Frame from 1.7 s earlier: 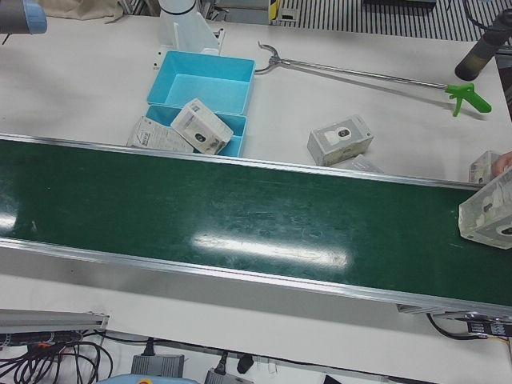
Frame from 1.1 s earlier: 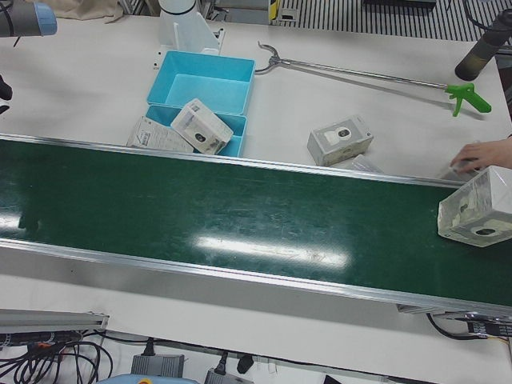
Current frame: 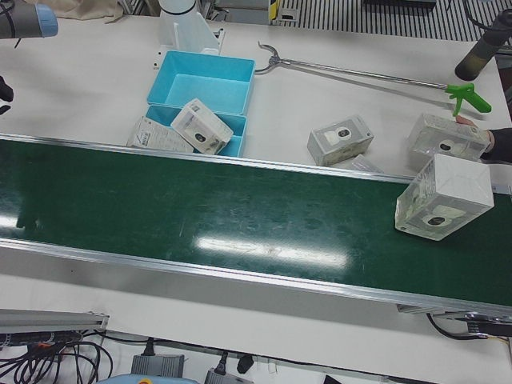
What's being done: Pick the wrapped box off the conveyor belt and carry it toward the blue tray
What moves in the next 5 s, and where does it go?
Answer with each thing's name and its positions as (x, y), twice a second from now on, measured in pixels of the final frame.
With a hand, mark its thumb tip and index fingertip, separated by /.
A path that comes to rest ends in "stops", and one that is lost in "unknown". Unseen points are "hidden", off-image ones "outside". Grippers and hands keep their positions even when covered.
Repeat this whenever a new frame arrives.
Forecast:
tall plastic-wrapped white box: (443, 197) (425, 195) (406, 193) (387, 191) (367, 189) (347, 186) (328, 184) (310, 183) (291, 180) (272, 178) (254, 176)
plastic-wrapped white camera box: (448, 142) (447, 139) (447, 135) (448, 134) (453, 135) (458, 137) (459, 139) (459, 142) (460, 145) (461, 145) (458, 140)
left robot hand: (10, 107)/(0, 190) (9, 108)/(0, 191) (9, 108)/(0, 192) (9, 110)/(0, 193) (11, 111)/(0, 194) (12, 113)/(0, 196) (17, 113)/(0, 195) (22, 112)/(0, 194) (29, 109)/(0, 191) (35, 107)/(0, 189) (35, 106)/(0, 188)
human hand on the right: (457, 118)/(445, 140) (459, 120)/(438, 144) (461, 122)/(432, 149) (461, 121)/(429, 150) (458, 118)/(432, 146) (455, 115)/(435, 143) (456, 114)/(431, 140) (459, 115)/(423, 139) (462, 122)/(420, 141) (463, 129)/(421, 144) (463, 124)/(425, 143)

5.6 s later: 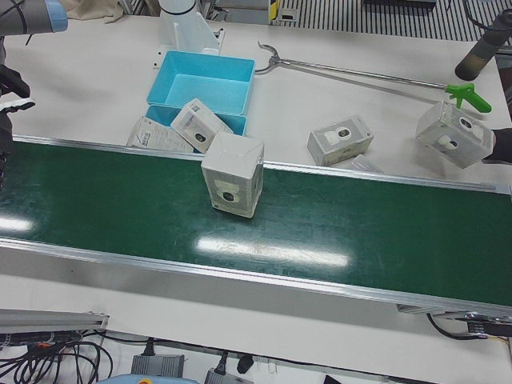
tall plastic-wrapped white box: (233, 174) (211, 172) (189, 169) (166, 166) (149, 164) (132, 163) (115, 161) (99, 160) (82, 158) (66, 156) (51, 154)
plastic-wrapped white camera box: (454, 134) (459, 131) (463, 131) (465, 142) (459, 149) (453, 157) (462, 165) (473, 173) (473, 165) (468, 150) (463, 134)
left robot hand: (34, 104)/(0, 188) (34, 103)/(0, 187) (34, 102)/(0, 187) (34, 102)/(0, 187) (36, 104)/(1, 189) (37, 105)/(1, 191) (42, 110)/(7, 195) (47, 116)/(13, 199) (48, 118)/(17, 200) (47, 119)/(20, 200) (46, 120)/(23, 199)
human hand on the right: (462, 118)/(430, 141) (464, 119)/(426, 146) (465, 120)/(424, 151) (465, 121)/(429, 156) (460, 127)/(433, 156) (456, 134)/(438, 156) (462, 151)/(439, 165) (470, 169)/(439, 175) (470, 161)/(441, 172) (468, 142)/(444, 164) (465, 123)/(446, 156)

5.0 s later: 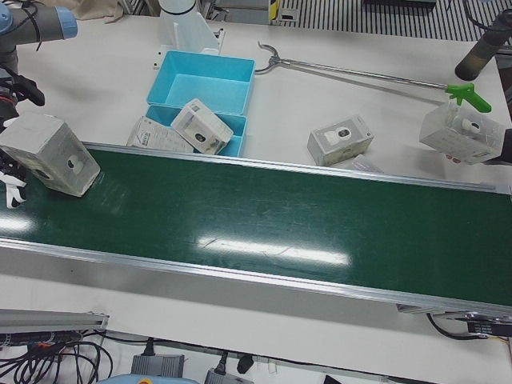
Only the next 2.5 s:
tall plastic-wrapped white box: (50, 154) (38, 151) (68, 131) (99, 110) (140, 114) (188, 132)
plastic-wrapped white camera box: (462, 134) (476, 139) (463, 151) (450, 163) (447, 165) (450, 161)
left robot hand: (46, 120)/(23, 199) (44, 125)/(43, 183) (67, 108)/(74, 155) (89, 92)/(106, 127) (120, 79)/(137, 121) (154, 68)/(169, 126)
human hand on the right: (465, 122)/(446, 155) (472, 124)/(447, 153) (466, 138)/(444, 151) (460, 151)/(440, 149) (457, 151)/(443, 150) (456, 144)/(448, 153)

